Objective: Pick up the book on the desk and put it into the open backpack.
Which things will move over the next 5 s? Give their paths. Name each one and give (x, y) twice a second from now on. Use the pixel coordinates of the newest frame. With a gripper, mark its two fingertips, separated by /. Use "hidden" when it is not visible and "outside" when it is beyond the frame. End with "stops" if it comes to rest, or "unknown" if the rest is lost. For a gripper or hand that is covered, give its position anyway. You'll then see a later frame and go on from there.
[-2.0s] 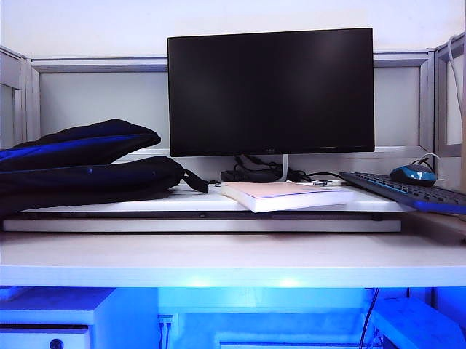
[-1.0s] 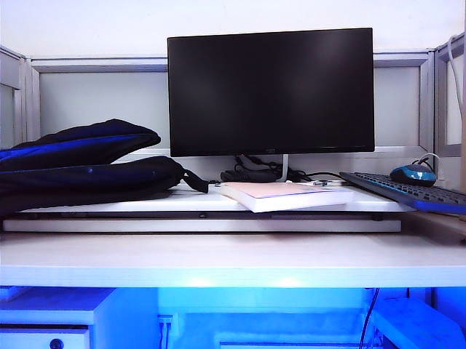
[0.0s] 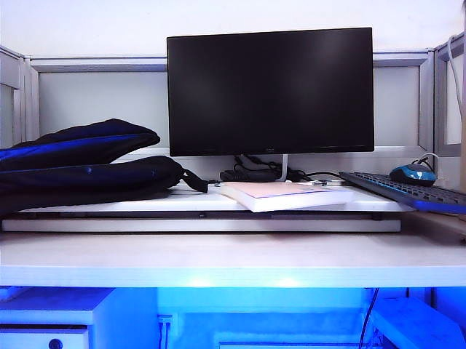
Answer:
pink and white book: (284, 195) (284, 195) (284, 195) (284, 195) (284, 195) (284, 195) (284, 195) (279, 194) (272, 191) (269, 182) (269, 182)
robot's left gripper: outside outside outside (33, 41)/outside (44, 82)/(55, 23) (57, 79)/(67, 24) (60, 93)/(71, 39) (63, 109)/(74, 57) (65, 105)/(76, 54) (82, 107)/(90, 56) (78, 133)/(93, 84)
robot's right gripper: outside outside outside (315, 48)/(338, 111) (301, 117)/(315, 175) (304, 153)/(321, 209) (289, 156)/(305, 207) (280, 165)/(295, 214) (287, 190)/(289, 197) (286, 177)/(288, 184) (286, 177)/(288, 183)

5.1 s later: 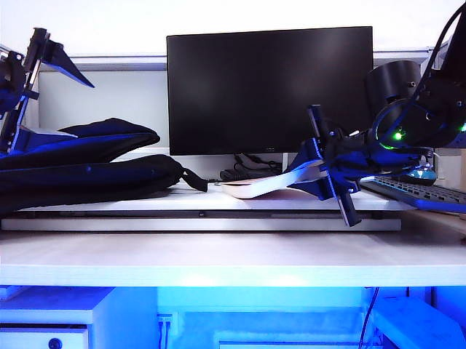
pink and white book: (269, 182) (268, 180) (265, 172) (250, 142) (243, 108) (233, 106) (213, 129) (166, 118) (151, 139) (145, 157) (142, 172)
black backpack with blue lining: (86, 168) (86, 168) (86, 168) (82, 163) (82, 152) (92, 147) (104, 149) (110, 149) (113, 153) (113, 165) (113, 175)
robot's left gripper: (76, 135)/(92, 86) (67, 158)/(87, 112) (70, 156)/(89, 112) (79, 120)/(80, 119) (80, 109)/(80, 108) (109, 82)/(110, 80) (134, 69)/(134, 68) (141, 59)/(141, 57) (161, 63)/(161, 61) (165, 70)/(163, 13) (154, 78)/(160, 30)
robot's right gripper: (286, 177)/(288, 183) (284, 174)/(286, 181) (278, 163)/(279, 169) (246, 118)/(247, 124) (263, 84)/(264, 90) (239, 83)/(241, 90) (213, 119)/(215, 125) (162, 111)/(163, 117) (152, 137)/(154, 143) (159, 126)/(173, 169) (210, 127)/(241, 156)

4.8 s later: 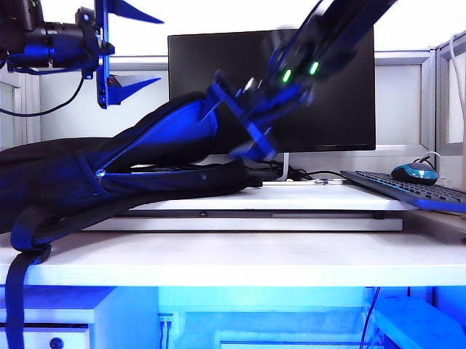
black backpack with blue lining: (113, 172) (112, 180) stops
robot's left gripper: (158, 76)/(160, 24) (137, 103)/(157, 75) (70, 12)/(106, 7) outside outside outside outside outside outside outside outside
robot's right gripper: (196, 123)/(222, 157) (257, 158)/(299, 159) (288, 80)/(332, 77) (382, 15)/(439, 15) (435, 20)/outside outside outside outside outside outside outside

